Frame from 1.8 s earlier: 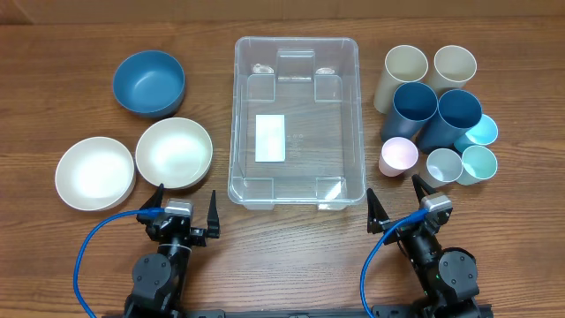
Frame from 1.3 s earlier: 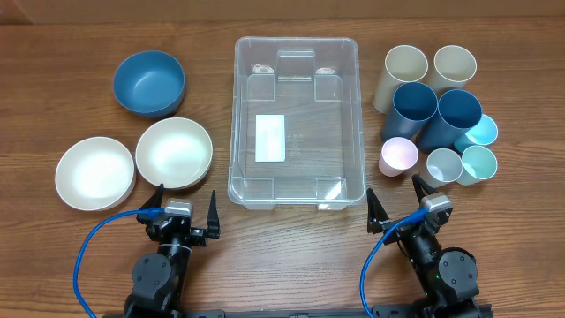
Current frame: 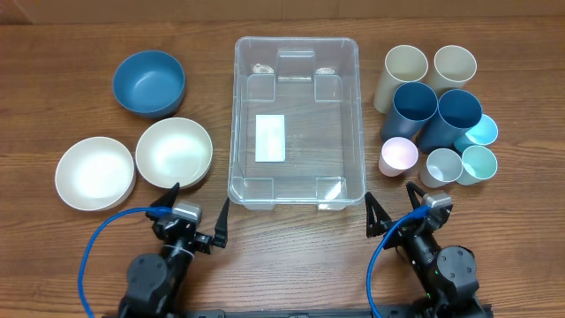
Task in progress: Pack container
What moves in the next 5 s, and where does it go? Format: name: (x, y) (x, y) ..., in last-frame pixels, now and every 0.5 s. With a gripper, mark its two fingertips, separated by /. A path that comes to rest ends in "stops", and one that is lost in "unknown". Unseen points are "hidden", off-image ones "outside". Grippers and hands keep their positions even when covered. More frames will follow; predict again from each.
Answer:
robot's left gripper: (180, 185)/(226, 199) (164, 170)/(215, 180) (169, 120)/(220, 136) (167, 126)/(217, 142) (163, 155)/(208, 152) (138, 160)/(180, 149) (157, 155)/(196, 148) (149, 148)/(191, 143) (111, 171)/(152, 157) (51, 203)/(82, 171) (41, 208)/(70, 179)
robot's right gripper: (368, 195)/(406, 188) (377, 191)/(419, 190) (407, 143)/(447, 159) (431, 142)/(461, 169) (421, 152)/(448, 181) stops

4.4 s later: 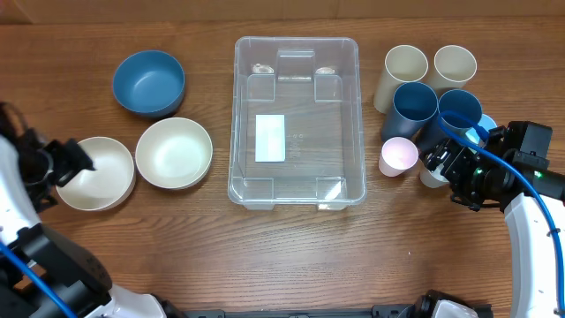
cream bowl: (95, 173) (95, 173) (95, 173) (97, 171) (93, 163) (122, 139) (222, 101) (279, 60) (292, 67) (290, 90) (290, 100)
robot's left gripper: (60, 200)/(94, 169) (40, 208)/(69, 178) (50, 208)/(74, 186) (69, 201)/(78, 193) (82, 198)/(82, 197) (39, 147)/(39, 146) (185, 89)/(185, 89) (247, 55)/(247, 55) (257, 74)/(257, 74) (253, 78)/(263, 76) (235, 47)/(253, 43)

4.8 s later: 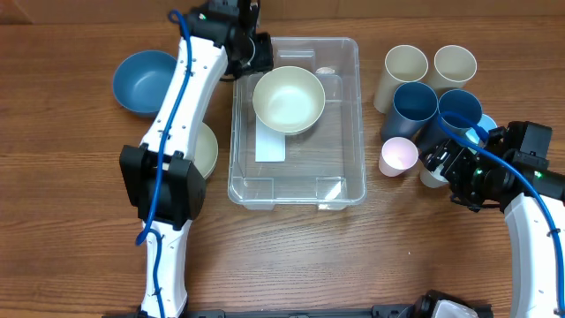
blue bowl: (148, 84) (148, 84) (149, 84) (150, 85) (151, 88) (188, 80) (274, 72) (302, 76) (294, 88) (292, 94) (292, 94)
robot's left gripper: (256, 63)/(270, 60) (139, 69)/(161, 60) (114, 110)/(130, 100) (121, 109)/(127, 105) (126, 107)/(126, 107) (100, 52)/(100, 52) (241, 43)/(242, 43) (268, 77)/(269, 77) (250, 81)/(270, 77) (161, 65)/(210, 55) (121, 140)/(153, 125)

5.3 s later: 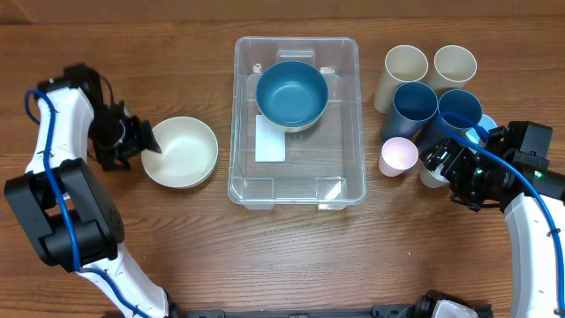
cream bowl: (179, 152) (179, 145) (165, 88) (294, 84) (314, 159) (314, 159) (313, 159) (313, 159) (313, 159) (314, 152) (298, 96)
robot's left gripper: (133, 166)/(161, 152) (158, 168)/(158, 168) (140, 117)/(140, 116) (252, 54)/(261, 55) (259, 69)/(264, 68) (268, 98)/(290, 100) (261, 129)/(285, 132) (271, 156)/(288, 158) (274, 163)/(285, 164) (283, 157)/(283, 157) (257, 95)/(257, 95)

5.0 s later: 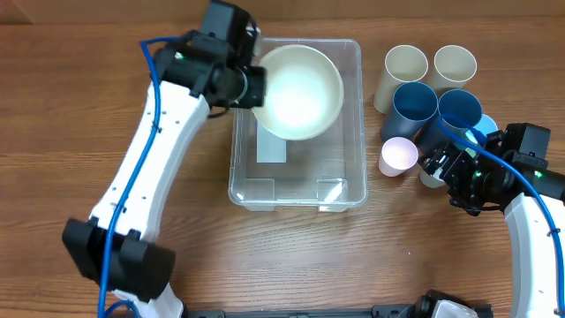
cream bowl: (297, 92) (287, 84) (289, 90) stops
robot's left gripper: (253, 92)/(253, 92) (251, 97)/(266, 95) (212, 63)/(236, 56) (124, 94)/(173, 77) (113, 95)/(164, 79) stops
robot's right gripper: (419, 161)/(448, 191) (419, 161)/(447, 191) (420, 159)/(448, 188) (447, 101)/(480, 125) (402, 70)/(439, 83) (371, 54)/(411, 58) (366, 62)/(401, 66) (369, 56)/(404, 60) (447, 19)/(486, 37) (463, 48)/(490, 68) (466, 65)/(471, 69)

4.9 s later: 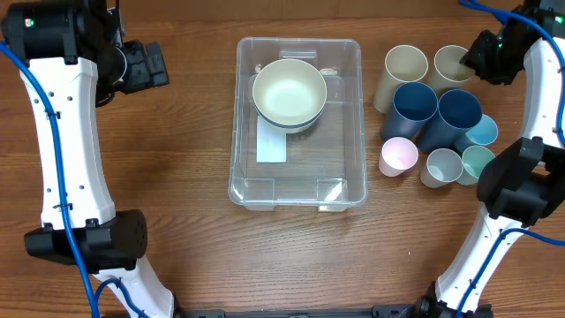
tall beige cup: (449, 75) (447, 64) (449, 61) (442, 39) (387, 73) (355, 100) (341, 109) (339, 114) stops
robot's right gripper: (463, 63)/(474, 72) (472, 67)/(472, 67) (479, 64)/(479, 64) (495, 35)/(495, 35) (416, 75)/(416, 76) (377, 98)/(378, 98) (365, 99)/(365, 99) (363, 96)/(365, 96) (354, 94)/(375, 96) (408, 40)/(441, 49) (416, 50)/(438, 59)

